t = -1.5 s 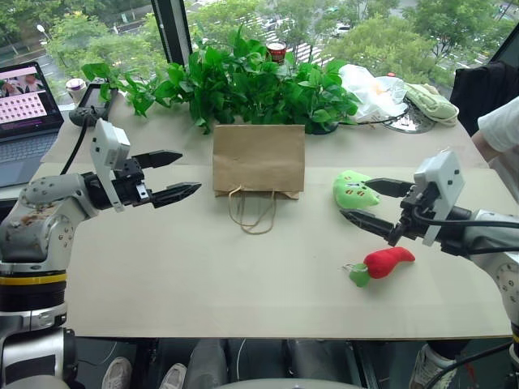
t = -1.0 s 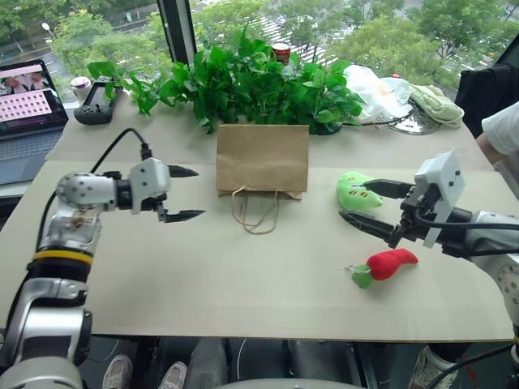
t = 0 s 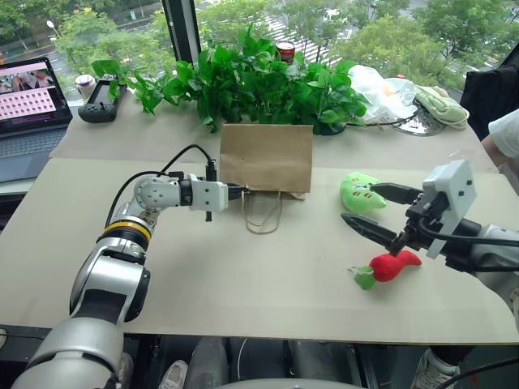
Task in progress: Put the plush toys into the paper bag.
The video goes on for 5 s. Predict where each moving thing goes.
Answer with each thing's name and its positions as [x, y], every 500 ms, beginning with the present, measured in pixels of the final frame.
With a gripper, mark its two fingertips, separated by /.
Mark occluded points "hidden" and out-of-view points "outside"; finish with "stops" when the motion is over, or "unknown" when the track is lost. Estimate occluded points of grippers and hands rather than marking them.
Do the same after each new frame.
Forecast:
brown paper bag: [264, 161] [264, 164] [265, 168] [266, 170] [267, 171] [268, 172] [269, 170] [272, 167] stops
green plush toy: [358, 192] [358, 192] [358, 192] [358, 192] [358, 192] [358, 192] [358, 192] [358, 192] [356, 192] [358, 186] [318, 195]
left gripper: [248, 189]/[248, 191] [247, 176]/[247, 179] [246, 164]/[246, 167] [247, 154]/[247, 157] [248, 149]/[248, 152] [249, 140]/[249, 143] [250, 138]/[250, 141] [252, 139]/[252, 142] [253, 138]/[253, 141] stops
right gripper: [369, 187]/[341, 215] [341, 195]/[322, 214] [312, 202]/[303, 212] [283, 205]/[281, 207] [274, 199]/[273, 202] [270, 207]/[269, 211] [294, 199]/[287, 203] [351, 179]/[330, 185] [359, 182]/[339, 200] [354, 182]/[349, 192] [324, 197]/[313, 206]

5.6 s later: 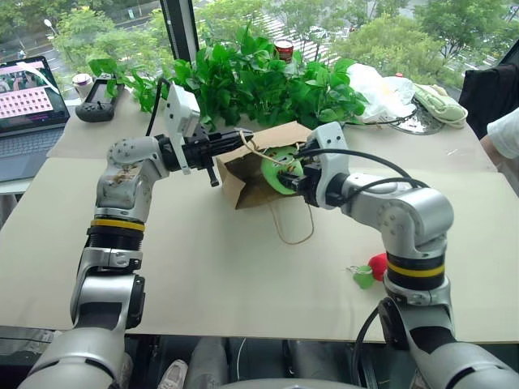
red chili pepper plush toy: [384, 266] [384, 266] [384, 266] [384, 266] [383, 261] [353, 230] [298, 187] [274, 176] [267, 185] stops
right gripper: [290, 160]/[278, 176] [305, 151]/[284, 173] [334, 180]/[314, 203] [370, 233]/[355, 257] [379, 253]/[369, 271] [347, 229]/[340, 238] [291, 184]/[284, 194] [268, 160]/[263, 172] [266, 154]/[261, 172] [273, 172]/[262, 191] [269, 193]/[259, 213]

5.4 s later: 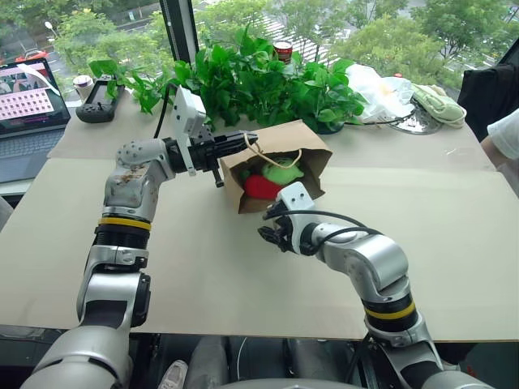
brown paper bag: [275, 166] [276, 165] [282, 155] [283, 156] [284, 167] [284, 171] [284, 171] [284, 171] [285, 170] stops
green plush toy: [281, 170] [283, 170] [289, 153] [292, 152] [291, 162] [291, 165] [291, 165] [291, 165] [292, 165] hidden hidden
red chili pepper plush toy: [265, 186] [267, 186] [285, 170] hidden hidden hidden hidden hidden hidden hidden hidden
left gripper: [258, 135]/[258, 139] [258, 135]/[258, 139] [270, 110]/[272, 114] [271, 113]/[276, 117] [266, 134]/[276, 137] [251, 145]/[267, 151] [229, 153]/[247, 164] [235, 175]/[251, 195] [247, 180]/[263, 205] [258, 173]/[277, 199] [263, 176]/[276, 188]
right gripper: [266, 211]/[258, 230] [273, 211]/[270, 218] [299, 195]/[297, 198] [307, 186]/[304, 189] [305, 186]/[300, 191] [321, 155]/[299, 174] [336, 132]/[307, 154] [302, 206]/[301, 208] [291, 178]/[289, 181] [281, 169]/[280, 171] [280, 169]/[278, 171]

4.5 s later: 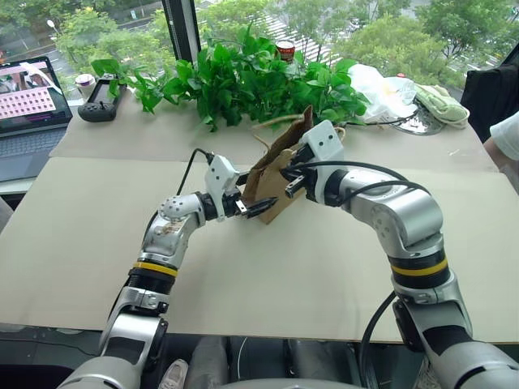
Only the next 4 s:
brown paper bag: [286, 167] [288, 167] [291, 166] [282, 170] [258, 186] [277, 224] [291, 233] [289, 229] [289, 229]
left gripper: [258, 173]/[277, 199] [263, 176]/[276, 188] [267, 178]/[271, 180] [256, 179]/[259, 181] [225, 190]/[227, 192] [242, 218]/[244, 220] [256, 226]/[258, 229] [248, 198]/[252, 232] [216, 173]/[216, 211]
right gripper: [281, 169]/[280, 171] [280, 169]/[278, 171] [280, 177]/[278, 179] [297, 190]/[296, 192] [336, 191]/[335, 194] [341, 184]/[340, 186] [345, 181]/[344, 183] [350, 178]/[349, 180] [361, 177]/[360, 180]

